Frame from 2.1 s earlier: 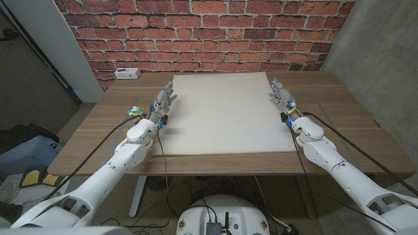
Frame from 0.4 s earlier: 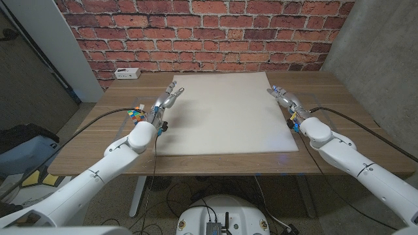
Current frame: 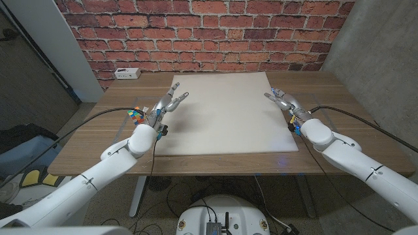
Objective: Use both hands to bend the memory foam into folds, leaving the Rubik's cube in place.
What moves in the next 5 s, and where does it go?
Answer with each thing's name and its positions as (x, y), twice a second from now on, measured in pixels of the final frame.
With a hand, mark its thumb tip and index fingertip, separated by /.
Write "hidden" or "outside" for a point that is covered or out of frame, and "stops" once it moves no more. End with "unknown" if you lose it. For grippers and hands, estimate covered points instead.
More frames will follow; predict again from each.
left robot hand: (188, 93)/(179, 83) (192, 100)/(182, 87) (194, 107)/(185, 92) (196, 113)/(187, 96) (196, 118)/(188, 100) (195, 123)/(187, 104) (194, 129)/(187, 109) (193, 134)/(186, 114) (191, 141)/(185, 119) (188, 148)/(184, 122) (183, 154)/(183, 125)
right robot hand: (265, 94)/(272, 89) (262, 100)/(270, 93) (260, 106)/(268, 97) (259, 111)/(266, 101) (256, 116)/(263, 105) (255, 123)/(263, 110) (255, 129)/(263, 116) (255, 136)/(263, 122) (257, 143)/(263, 126) (259, 149)/(263, 130) (264, 154)/(263, 132)

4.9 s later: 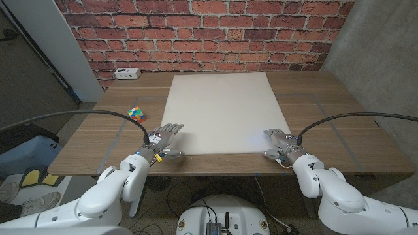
white memory foam sheet: (223, 114) (223, 114) (223, 113) (223, 112) (225, 114) (224, 113) (224, 110) (226, 108) (228, 109) (231, 110) (233, 109)
left robot hand: (184, 153)/(183, 125) (179, 155)/(183, 129) (177, 153)/(182, 134) (175, 151)/(180, 139) (181, 153)/(182, 135) (189, 156)/(185, 129) (182, 152)/(182, 129) (174, 139)/(177, 129) (176, 137)/(179, 128) (178, 136)/(180, 127) (179, 135)/(183, 126)
right robot hand: (263, 153)/(263, 132) (266, 154)/(263, 133) (267, 152)/(261, 134) (271, 150)/(261, 136) (270, 146)/(263, 138) (269, 142)/(264, 134) (269, 136)/(266, 128) (271, 133)/(268, 125) (276, 133)/(272, 126) (281, 134)/(277, 127) (285, 135)/(282, 129)

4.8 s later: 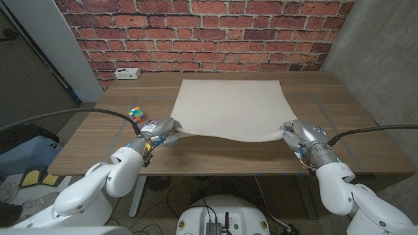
white memory foam sheet: (233, 110) (234, 108) (233, 108) (232, 105) (231, 101) (228, 99) (227, 99) (231, 104) (236, 108) (232, 105) (228, 103)
left robot hand: (178, 136)/(182, 127) (180, 131)/(184, 123) (177, 128)/(181, 120) (173, 123)/(176, 113) (170, 112)/(172, 104) (172, 108)/(174, 100) (175, 106)/(178, 99) (178, 109)/(181, 101) (183, 111)/(185, 103) (181, 107)/(184, 98) (181, 102)/(182, 94)
right robot hand: (283, 135)/(280, 129) (288, 135)/(284, 128) (291, 130)/(288, 123) (292, 125)/(289, 117) (290, 117)/(287, 110) (285, 112)/(281, 104) (284, 112)/(281, 104) (287, 118)/(284, 110) (293, 123)/(289, 115) (294, 120)/(291, 112) (288, 111)/(284, 104)

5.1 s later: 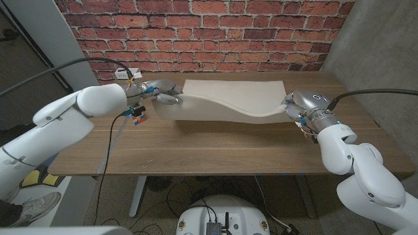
white memory foam sheet: (228, 102) (228, 100) (228, 98) (228, 96) (229, 95) (230, 95) (230, 93) (230, 92) (231, 90) (231, 89) (231, 87)
left robot hand: (182, 101)/(182, 93) (185, 97)/(185, 89) (184, 95)/(183, 87) (182, 93)/(182, 85) (181, 93)/(179, 85) (181, 91)/(179, 84) (183, 88)/(180, 82) (185, 85)/(181, 78) (186, 83)/(183, 77) (186, 80)/(184, 75) (188, 78)/(185, 73)
right robot hand: (286, 109)/(283, 102) (281, 102)/(278, 95) (280, 95)/(277, 89) (280, 89)/(276, 83) (276, 82)/(274, 76) (274, 78)/(272, 72) (271, 75)/(270, 69) (269, 72)/(269, 66) (267, 71)/(267, 64) (265, 70)/(264, 63) (263, 70)/(262, 63)

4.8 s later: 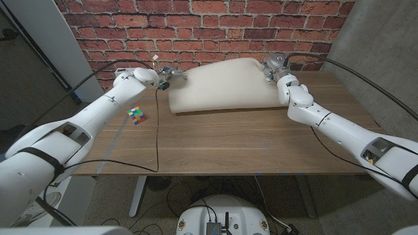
white memory foam sheet: (231, 87) (231, 86) (233, 85) (234, 84) (236, 82) (238, 80) (239, 77) (239, 77) (240, 77) (238, 80) (236, 82)
left robot hand: (187, 78)/(184, 73) (189, 77)/(186, 72) (192, 76)/(188, 72) (194, 76)/(190, 72) (195, 76)/(191, 72) (195, 77)/(191, 72) (196, 76)/(191, 72) (197, 72)/(192, 69) (198, 70)/(193, 66) (197, 68)/(192, 64) (197, 67)/(191, 63)
right robot hand: (264, 70)/(263, 63) (263, 70)/(261, 62) (261, 69)/(261, 57) (260, 67)/(264, 44) (259, 61)/(269, 33) (260, 53)/(275, 23) (262, 47)/(278, 20) (255, 56)/(261, 43) (244, 71)/(247, 62) (238, 83)/(240, 73) (238, 86)/(240, 78)

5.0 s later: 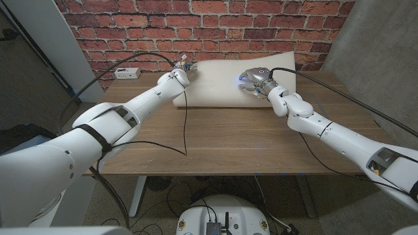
left robot hand: (197, 67)/(191, 63) (195, 65)/(189, 59) (194, 60)/(187, 52) (195, 54)/(187, 40) (199, 52)/(193, 37) (210, 65)/(207, 57) (209, 77)/(208, 72) (207, 83)/(206, 78) (206, 84)/(205, 78) (208, 84)/(207, 79) (206, 90)/(206, 85)

